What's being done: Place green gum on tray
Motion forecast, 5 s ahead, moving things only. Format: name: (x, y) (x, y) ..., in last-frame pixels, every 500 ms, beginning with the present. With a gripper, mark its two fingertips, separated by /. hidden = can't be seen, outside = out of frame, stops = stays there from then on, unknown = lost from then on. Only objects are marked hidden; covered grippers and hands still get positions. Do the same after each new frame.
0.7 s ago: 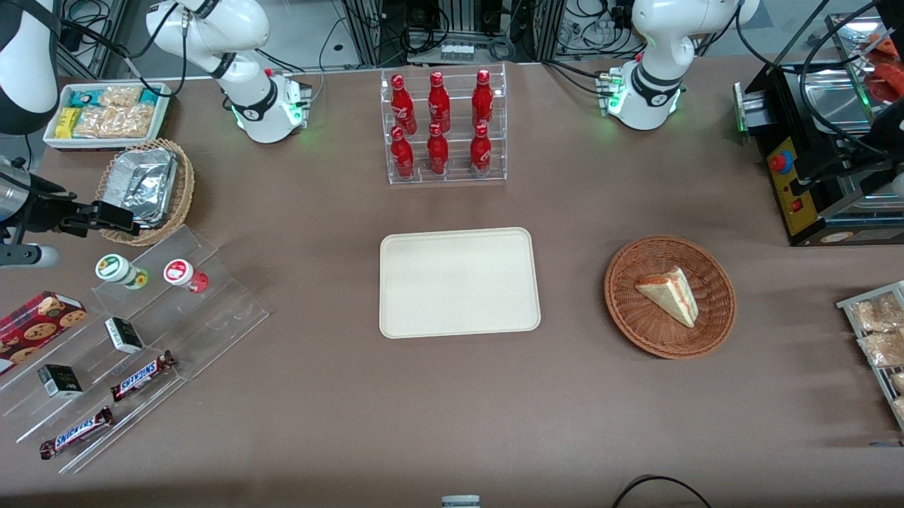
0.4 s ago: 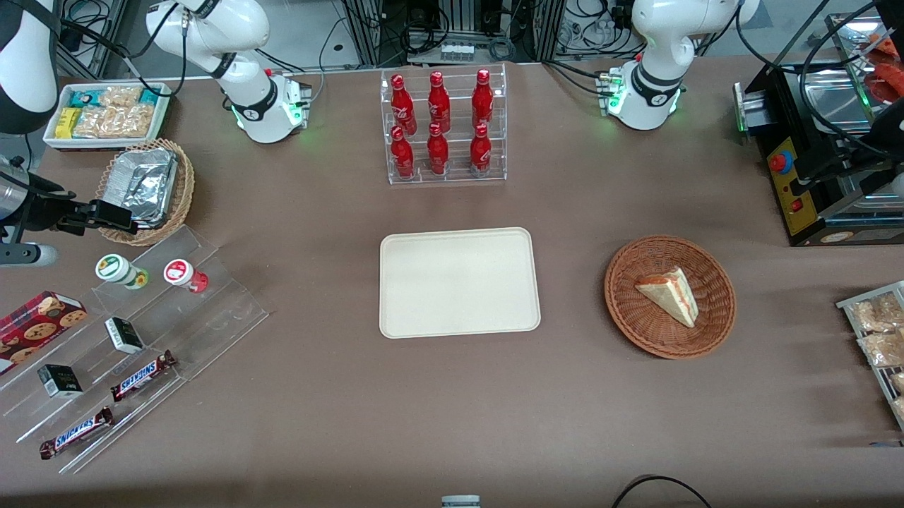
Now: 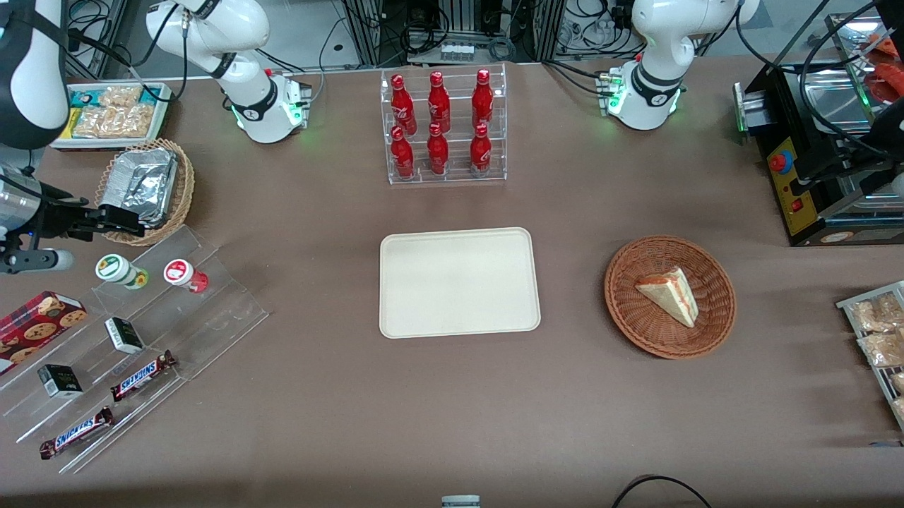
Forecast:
green gum container with white lid: (121, 271) (121, 271) (121, 271) (121, 271) (121, 271) (144, 270) (203, 267) (261, 265) hidden hidden hidden
gripper: (94, 237)/(142, 233) (85, 258)/(131, 237) (76, 272)/(116, 244) (89, 277)/(128, 249) (101, 279)/(134, 255) (106, 278)/(129, 260) (132, 283)/(156, 265) (229, 271)/(254, 257) (325, 258)/(350, 251) (401, 262)/(426, 261) (435, 266)/(459, 266)

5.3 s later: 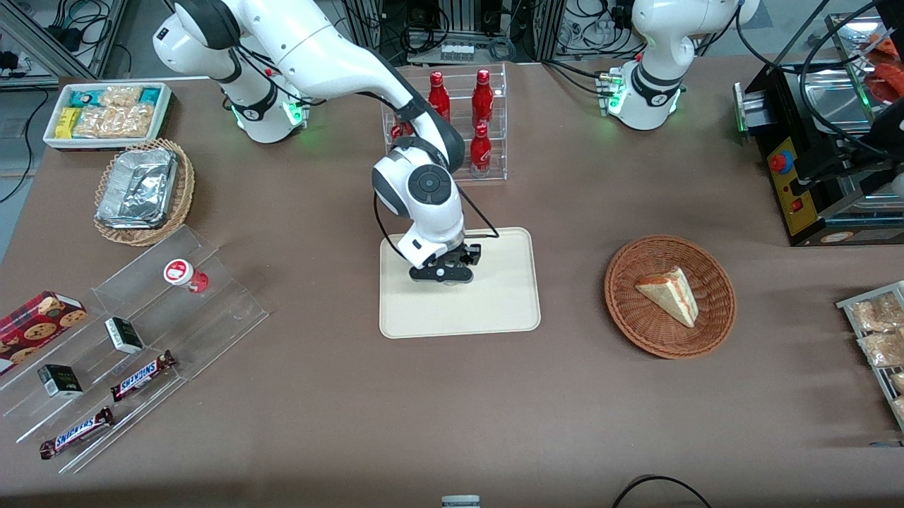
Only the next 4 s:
gripper: (441, 267)/(464, 268) (442, 270)/(465, 270) (434, 274)/(471, 274) (435, 275)/(472, 274) (407, 270)/(447, 266) (350, 283)/(392, 275) (256, 292)/(300, 285) (173, 290)/(217, 286) (131, 263)/(178, 259)

